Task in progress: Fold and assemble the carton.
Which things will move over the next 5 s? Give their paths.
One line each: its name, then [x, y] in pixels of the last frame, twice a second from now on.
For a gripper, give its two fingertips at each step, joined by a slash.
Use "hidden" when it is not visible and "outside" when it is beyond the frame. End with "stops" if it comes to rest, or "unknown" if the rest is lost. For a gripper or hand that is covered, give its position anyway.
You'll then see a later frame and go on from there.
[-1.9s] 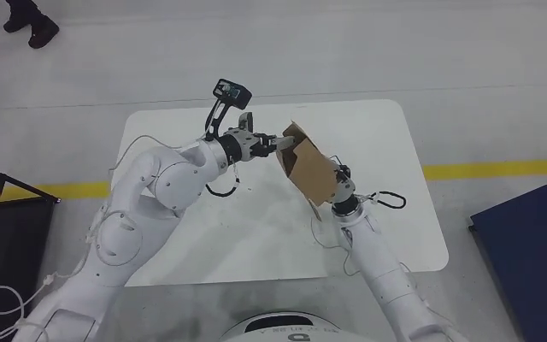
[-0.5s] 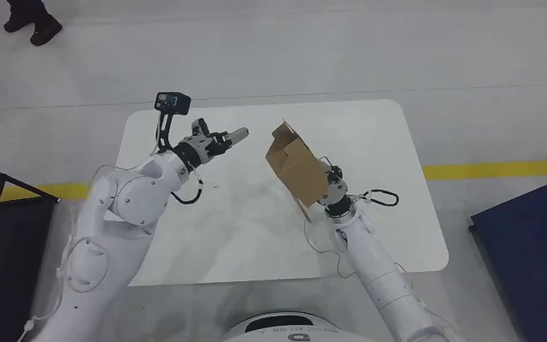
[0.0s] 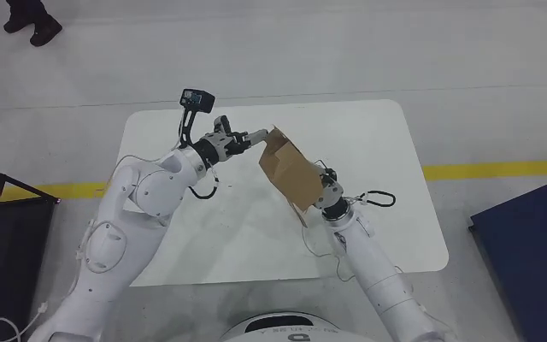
brown cardboard carton: [292, 173] [290, 177] [289, 179] [291, 180] [293, 182] [293, 182] [285, 194] [283, 194] [284, 197] stops
robot's left gripper: [227, 123]/[269, 134] [240, 128]/[281, 149] [236, 125]/[279, 147] [235, 120]/[277, 148] [248, 131]/[289, 162] [243, 123]/[284, 143] [243, 161]/[236, 113] [271, 179]/[276, 132] [256, 166]/[250, 114] [264, 184]/[264, 134] [265, 193]/[271, 146]
robot's right gripper: [305, 159]/[305, 159] [303, 163]/[303, 163] [301, 164]/[300, 165] [300, 164]/[300, 165] [306, 167]/[305, 167] [306, 167]/[306, 167] [298, 182]/[297, 182] [294, 186]/[293, 186] stops

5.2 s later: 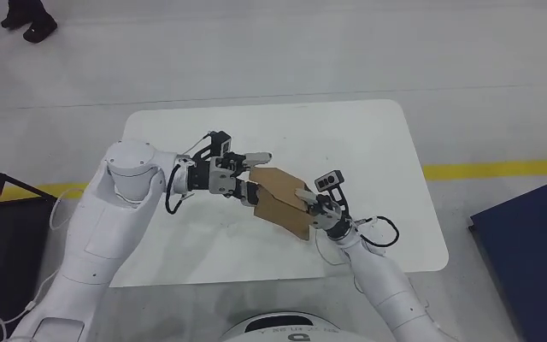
robot's left gripper: [259, 197]/[271, 155] [263, 185]/[266, 178] [260, 185]/[262, 179] [248, 191]/[260, 161] [248, 198]/[267, 164] [256, 194]/[265, 183] [256, 195]/[265, 183] [252, 192]/[261, 181] [248, 187]/[255, 173] [257, 183]/[265, 168] [254, 175]/[262, 162]
robot's right gripper: [295, 189]/[294, 190] [297, 188]/[296, 188] [295, 187]/[294, 187] [293, 186]/[292, 186] [291, 185]/[291, 186] [292, 185]/[291, 185] [292, 183]/[292, 183] [291, 181]/[290, 181] stops

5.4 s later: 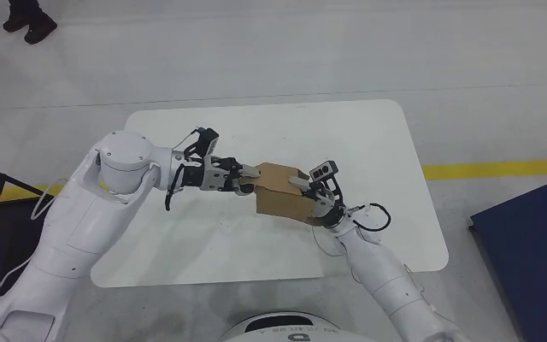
brown cardboard carton: [285, 192] [284, 192] [283, 193] [284, 193] [283, 193] [284, 194] [283, 193] [284, 191] [291, 188] [305, 190] [314, 193]
robot's left gripper: [255, 183]/[261, 174] [255, 189]/[263, 178] [250, 193]/[262, 179] [251, 200]/[265, 184] [252, 195]/[270, 174] [253, 196]/[273, 175] [251, 195]/[275, 171] [230, 191]/[253, 157] [227, 189]/[246, 151] [206, 172]/[211, 132] [199, 181]/[203, 144]
robot's right gripper: [288, 176]/[288, 177] [291, 176]/[291, 177] [290, 178]/[290, 179] [290, 179]/[290, 179] [291, 179]/[291, 180] [292, 179]/[292, 180] [293, 179]/[292, 179] [291, 177]/[291, 177] [295, 171]/[295, 172] [280, 184]/[280, 184] [292, 201]/[292, 201]

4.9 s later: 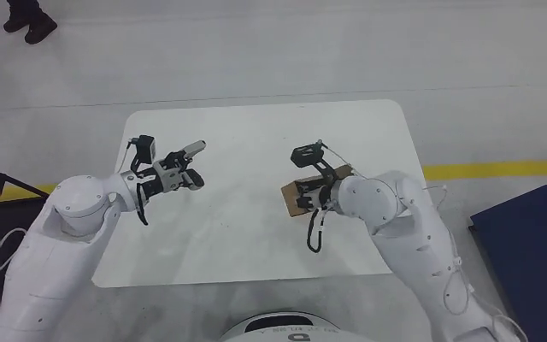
brown cardboard carton: [315, 192] [307, 197] [305, 199] [305, 201] [305, 199] [304, 199] [304, 199] [304, 199] [304, 198] [299, 194] [291, 191]
robot's left gripper: [200, 179]/[204, 142] [198, 188]/[200, 153] [197, 192]/[199, 156] [197, 191]/[199, 155] [197, 190]/[200, 154] [200, 191]/[207, 155] [217, 190]/[229, 155] [238, 185]/[260, 156] [273, 174]/[294, 153] [282, 180]/[291, 151] [267, 181]/[268, 152]
robot's right gripper: [292, 198]/[293, 198] [270, 221]/[299, 204] [263, 228]/[289, 210] [265, 226]/[291, 209] [258, 224]/[298, 200] [248, 209]/[287, 179] [300, 198]/[329, 177] [303, 220]/[319, 218] [307, 208]/[312, 212] [310, 193]/[313, 199] [298, 176]/[297, 185]

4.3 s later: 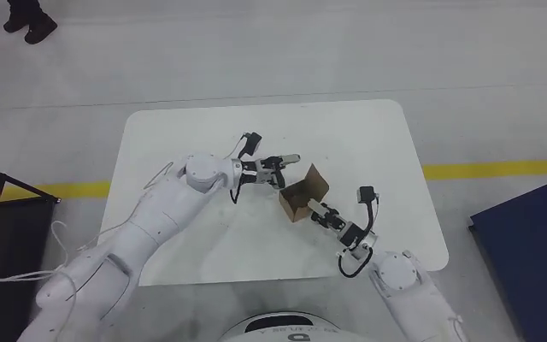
brown cardboard carton: [303, 196] [294, 192] [286, 189] [278, 186] [271, 185] [266, 184] [262, 183] [260, 178] [276, 182] [280, 182] [284, 183]
robot's left gripper: [283, 181]/[300, 157] [272, 180]/[275, 150] [253, 179]/[250, 149] [249, 181]/[245, 151] [257, 183]/[256, 153] [259, 182]/[257, 152] [257, 181]/[254, 151] [255, 175]/[251, 145] [251, 174]/[251, 149] [242, 186]/[266, 182] [245, 182]/[277, 185]
robot's right gripper: [311, 202]/[313, 206] [307, 180]/[307, 189] [302, 172]/[300, 179] [295, 183]/[298, 187] [280, 186]/[287, 189] [270, 187]/[281, 190] [265, 187]/[277, 189] [272, 183]/[273, 183] [288, 182]/[289, 182] [285, 188]/[305, 187] [304, 170]/[319, 174]

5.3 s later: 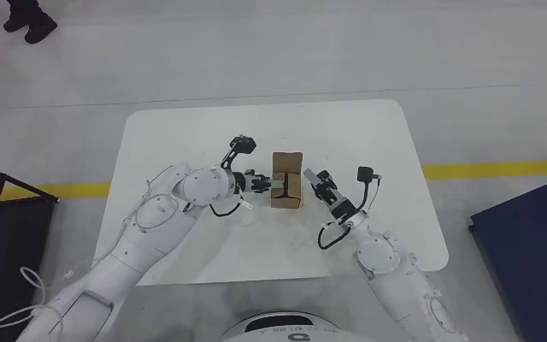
robot's left gripper: [252, 178]/[285, 185] [274, 178]/[278, 179] [270, 181]/[272, 181] [233, 166]/[261, 158] [254, 143]/[267, 123] [289, 145]/[301, 118] [289, 161]/[293, 135] [267, 155]/[268, 130] [255, 152]/[258, 126] [269, 166]/[272, 140] [268, 179]/[267, 155]
robot's right gripper: [306, 171]/[317, 174] [312, 170]/[322, 170] [313, 171]/[322, 168] [302, 191]/[314, 177] [278, 221]/[308, 193] [280, 209]/[314, 185] [300, 183]/[337, 169] [319, 171]/[345, 169] [323, 168]/[327, 174] [310, 164]/[316, 171] [299, 157]/[302, 166]

